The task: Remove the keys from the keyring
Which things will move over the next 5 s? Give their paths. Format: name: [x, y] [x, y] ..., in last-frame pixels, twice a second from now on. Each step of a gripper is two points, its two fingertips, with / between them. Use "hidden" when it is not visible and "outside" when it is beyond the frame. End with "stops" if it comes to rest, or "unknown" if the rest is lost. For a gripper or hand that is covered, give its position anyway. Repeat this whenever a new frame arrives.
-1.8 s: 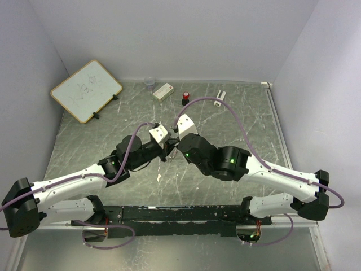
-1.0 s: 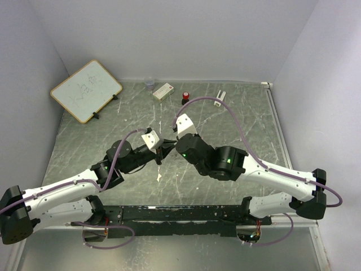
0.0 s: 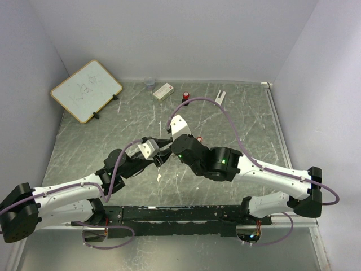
large metal keyring with keys: hidden hidden [166, 155] [165, 155] [165, 155] [164, 154] [164, 154] [164, 152] [165, 149] stops
robot's left gripper: [174, 140]/[178, 145] [174, 139]/[178, 144] [173, 140]/[176, 144] [173, 142]/[173, 142] [173, 142]/[173, 142] [171, 141]/[171, 141] [170, 141]/[170, 141] [164, 143]/[164, 143] stops
robot's right gripper: [179, 143]/[179, 142] [177, 144]/[178, 143] [175, 145]/[175, 144] [174, 145]/[175, 144] [176, 144]/[177, 143] [176, 145]/[177, 144] [174, 147]/[174, 146] [168, 149]/[169, 149] stops

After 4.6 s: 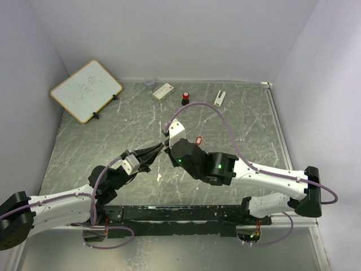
large metal keyring with keys: [165, 148] [166, 148] [166, 149] [166, 149] hidden hidden [171, 152] [171, 151] [171, 155] [167, 159] hidden
robot's left gripper: [162, 143]/[162, 143] [162, 145]/[162, 145] [163, 147]/[163, 147] [159, 145]/[159, 145] [157, 143]/[158, 144] [161, 145]/[164, 150] [162, 144]/[168, 151] [165, 142]/[170, 149] [167, 140]/[172, 147] [164, 138]/[170, 145] [168, 141]/[173, 148]
robot's right gripper: [169, 147]/[170, 147] [167, 147]/[167, 147] [167, 147]/[167, 146] [174, 144]/[175, 144] [178, 143]/[179, 143] [181, 137]/[181, 136] [179, 139]/[180, 138] [177, 139]/[177, 139] [173, 139]/[174, 138] [177, 141]/[178, 141] [178, 141]/[179, 140]

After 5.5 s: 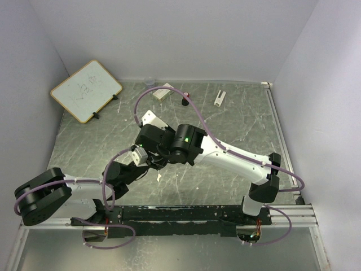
robot's left gripper: [172, 141]/[177, 148] [173, 139]/[178, 145] [171, 139]/[176, 145] [169, 138]/[173, 143] [169, 140]/[172, 143] [170, 141]/[170, 142] [169, 141]/[169, 141] [166, 140]/[167, 140] [164, 139]/[164, 140] [160, 137]/[160, 137] [159, 136]/[159, 136]
robot's right gripper: [175, 142]/[176, 141] [174, 142]/[175, 142] [174, 142]/[174, 142] [174, 142]/[174, 142] [174, 143]/[175, 143] [174, 144]/[174, 143] [174, 144]/[174, 143] [173, 146]/[174, 145] [168, 148]/[168, 147] [171, 150]/[172, 149] [176, 143]/[177, 143]

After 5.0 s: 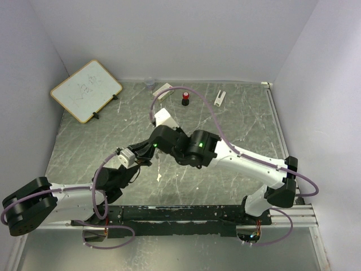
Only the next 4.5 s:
large metal keyring with keys: [159, 151] [168, 152] [163, 149] [165, 141] [167, 146] [166, 145] [164, 143] stops
robot's left gripper: [159, 136]/[159, 136] [167, 142]/[167, 142] [165, 141]/[165, 141] [167, 129]/[167, 129] [165, 135]/[165, 136] [160, 132]/[162, 133] [155, 131]/[161, 134] [149, 123]/[161, 129] [135, 127]/[150, 134] [125, 132]/[142, 138]
robot's right gripper: [179, 141]/[179, 140] [197, 120]/[197, 120] [195, 117]/[195, 117] [189, 122]/[189, 122] [187, 127]/[187, 127] [185, 126]/[186, 125] [182, 129]/[187, 127] [183, 119]/[193, 117] [208, 123]/[228, 125] [235, 124]/[255, 134]

